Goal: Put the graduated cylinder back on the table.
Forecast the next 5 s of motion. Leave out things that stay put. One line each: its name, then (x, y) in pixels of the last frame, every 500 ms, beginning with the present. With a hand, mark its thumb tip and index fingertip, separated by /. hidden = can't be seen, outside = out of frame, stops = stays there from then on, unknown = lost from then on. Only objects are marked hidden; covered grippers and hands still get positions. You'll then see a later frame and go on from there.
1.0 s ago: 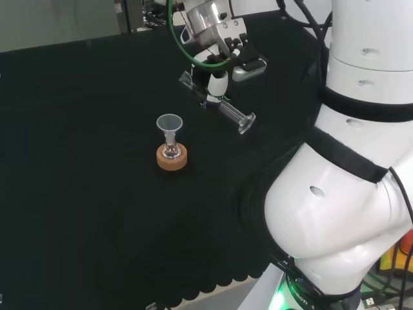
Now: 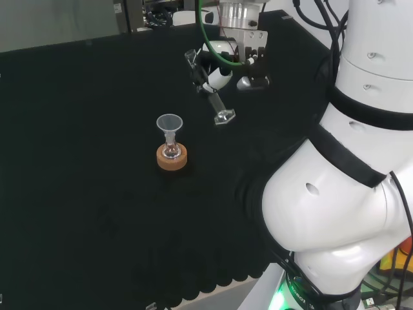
clear graduated cylinder: (208, 88) (201, 90) (195, 93) (191, 95) (189, 97) stops
five-fingered robot hand: (201, 92)/(194, 75) (194, 94)/(189, 76) (188, 97)/(183, 80) (184, 98)/(179, 81) (182, 100)/(178, 83) (180, 102)/(177, 85) (181, 102)/(178, 85) (179, 103)/(176, 86) (181, 103)/(178, 85) (181, 100)/(177, 80) (180, 97)/(175, 74)

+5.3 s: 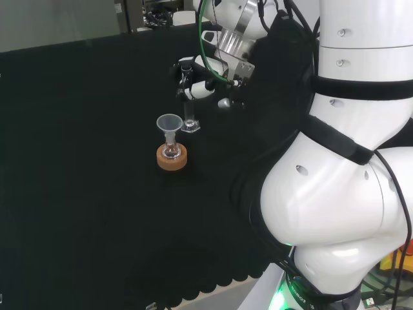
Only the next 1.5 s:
five-fingered robot hand: (180, 95)/(174, 70) (187, 84)/(184, 58) (195, 74)/(194, 45) (201, 65)/(203, 35)

